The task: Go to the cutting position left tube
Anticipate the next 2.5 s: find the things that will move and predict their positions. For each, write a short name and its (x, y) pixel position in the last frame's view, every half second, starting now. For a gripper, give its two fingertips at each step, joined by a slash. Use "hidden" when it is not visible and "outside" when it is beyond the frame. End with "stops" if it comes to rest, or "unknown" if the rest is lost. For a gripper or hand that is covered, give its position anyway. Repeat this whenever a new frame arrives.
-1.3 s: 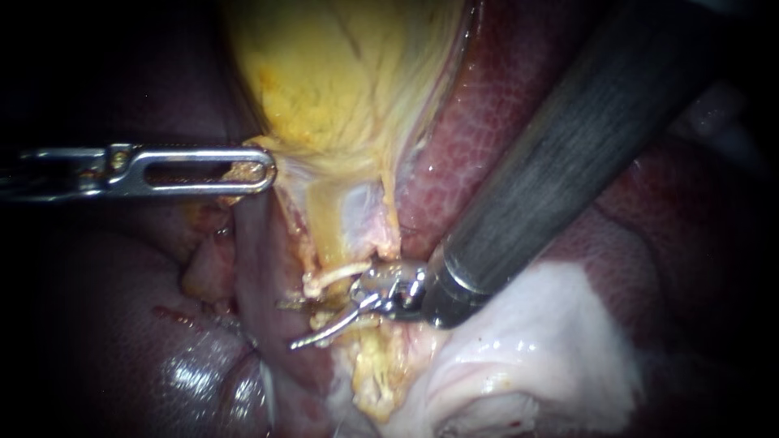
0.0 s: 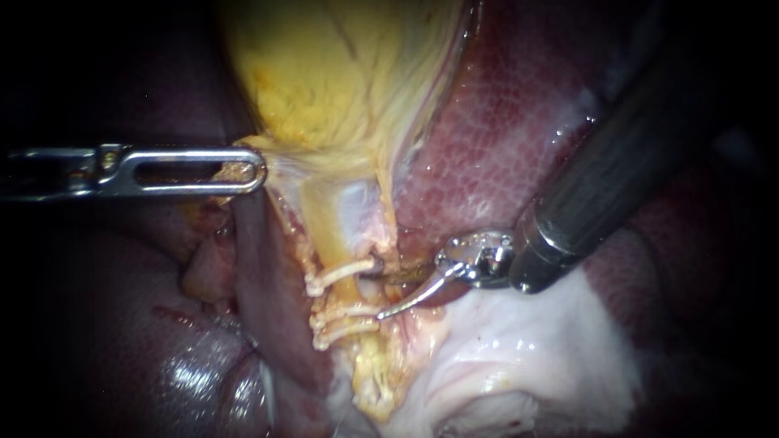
right gripper: (376, 318)/(360, 279) (333, 324)/(324, 288) (326, 322)/(315, 287) (314, 343)/(296, 297) (297, 340)/(281, 296) (280, 338)/(267, 296)

